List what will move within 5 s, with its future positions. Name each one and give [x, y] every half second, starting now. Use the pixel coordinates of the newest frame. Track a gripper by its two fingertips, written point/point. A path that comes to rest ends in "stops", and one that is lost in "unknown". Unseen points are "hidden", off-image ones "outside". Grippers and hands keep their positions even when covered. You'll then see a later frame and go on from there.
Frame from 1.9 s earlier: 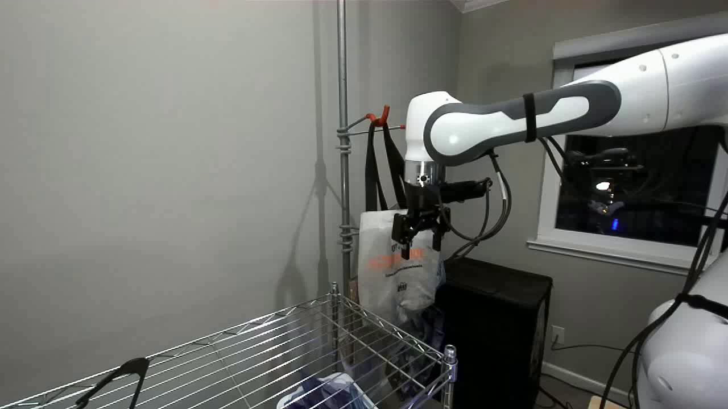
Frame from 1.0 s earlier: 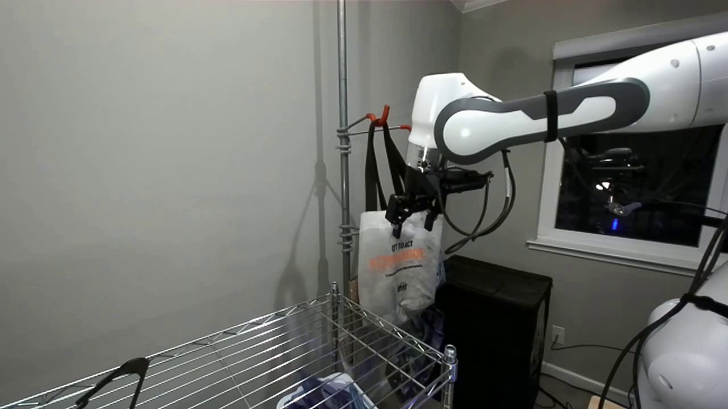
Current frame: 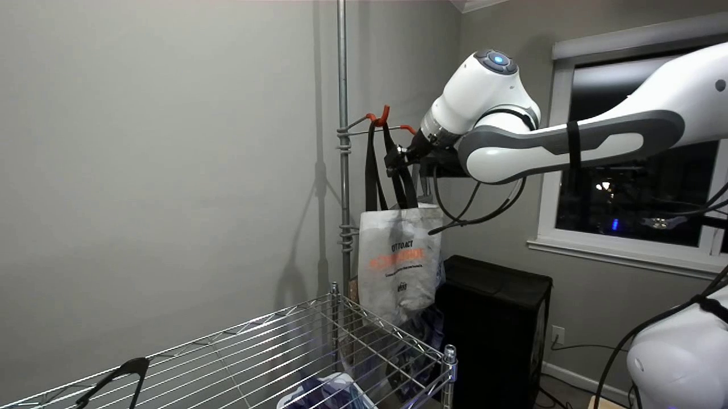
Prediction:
white tote bag with black straps: [399, 252] [399, 252] [399, 252] [399, 252] [399, 252] [399, 250] [398, 245] [400, 226] [406, 211] [418, 214] [411, 259]
gripper: [420, 174]/[390, 174] [405, 158]/[374, 155] [395, 146]/[364, 142] [385, 146]/[355, 142] [373, 147]/[355, 145] [365, 145]/[361, 144] [362, 140]/[360, 139] [381, 101]/[379, 101] [404, 67]/[402, 66] [404, 47]/[401, 46] [396, 45]/[394, 44]

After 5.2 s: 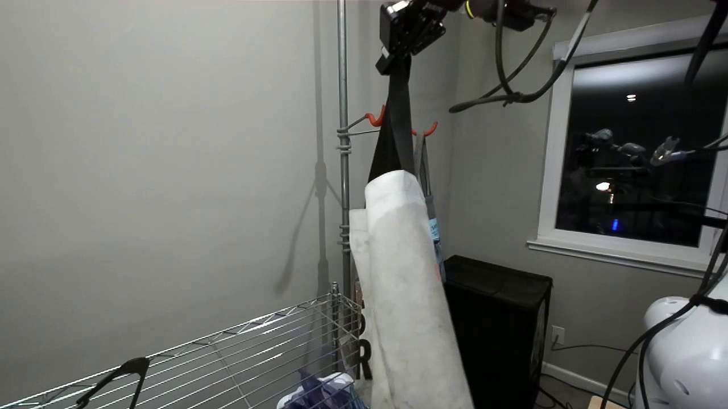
white tote bag with black straps: [405, 284] [373, 302] [353, 304] [337, 312] [328, 321] [320, 340] [316, 356] stops
gripper: [384, 69]/[381, 69] [348, 110]/[345, 111] [320, 116]/[317, 116] [297, 132]/[294, 132] [294, 143]/[279, 146] [321, 166]/[287, 177] [345, 166]/[307, 180] [382, 154]/[345, 164] [451, 162]/[418, 169] [495, 170]/[464, 171] [483, 172]/[456, 168]

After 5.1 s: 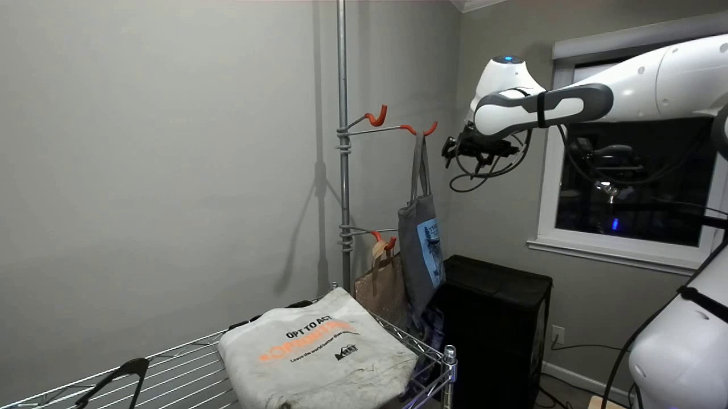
gray tote bag with blue print: [422, 242] [422, 242] [422, 242] [422, 242] [422, 242] [423, 239] [424, 227] [440, 195] [455, 178] [456, 194] [454, 217]
gripper: [475, 172]/[448, 167] [455, 152]/[430, 145] [442, 148]/[418, 140] [436, 148]/[412, 141] [431, 154]/[417, 150] [425, 151]/[423, 151] [429, 132]/[428, 131] [451, 90]/[449, 90] [470, 69]/[468, 69] [487, 75]/[485, 74] [458, 93]/[456, 93]

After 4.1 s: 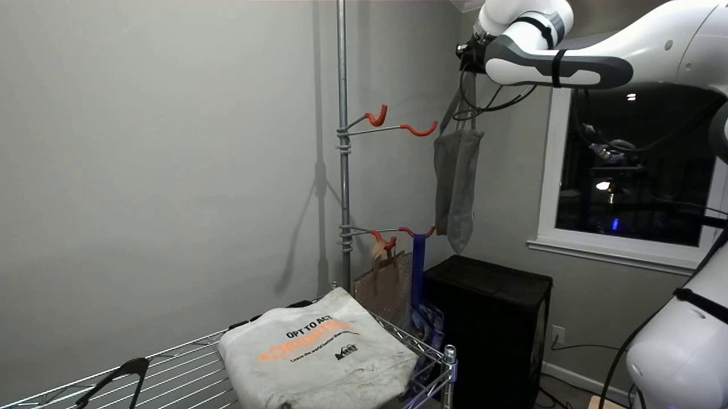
gray tote bag with blue print: [457, 176] [455, 200] [453, 224] [473, 241] [492, 233] [453, 224] [461, 252] [426, 278] [406, 288] [384, 289] [364, 298]
gripper: [472, 67]/[471, 67] [480, 80]/[479, 80] [456, 95]/[454, 95] [483, 96]/[481, 96] [480, 78]/[478, 78] [476, 39]/[474, 39] [431, 61]/[430, 61] [375, 89]/[373, 89] [337, 96]/[335, 96] [302, 97]/[299, 97] [271, 121]/[268, 120]

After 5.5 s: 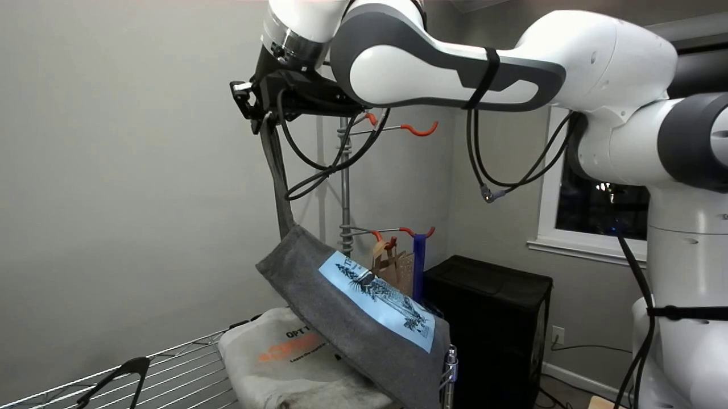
gray tote bag with blue print: [354, 308] [351, 320] [333, 353] stops
gripper: [268, 130]/[256, 130] [280, 144]/[245, 142] [319, 170]/[273, 174] [353, 171]/[310, 178] [421, 189]/[384, 195] [460, 224]/[428, 230] [444, 245]/[413, 245] [413, 254]/[383, 251] [404, 260]/[375, 258] [401, 260]/[372, 257] [394, 258]/[365, 254]

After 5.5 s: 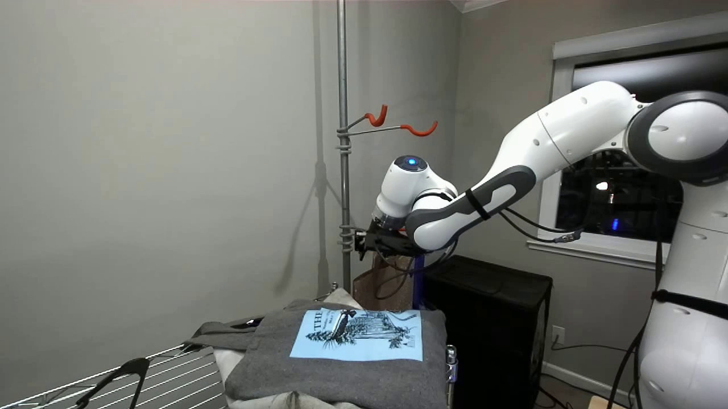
brown paper bag: [384, 304] [388, 306] [386, 299] [399, 293] [402, 295] [411, 289] [422, 280] [429, 261] [436, 242] [444, 213] [452, 178]
gripper: [381, 261]/[362, 258] [372, 262]/[367, 261] [364, 246]/[363, 246] [369, 225]/[368, 225] [391, 231]/[390, 231] [398, 220]/[397, 220] [419, 200]/[418, 200] [430, 176]/[429, 176] [426, 158]/[425, 158] [444, 103]/[443, 103] [434, 67]/[433, 67]

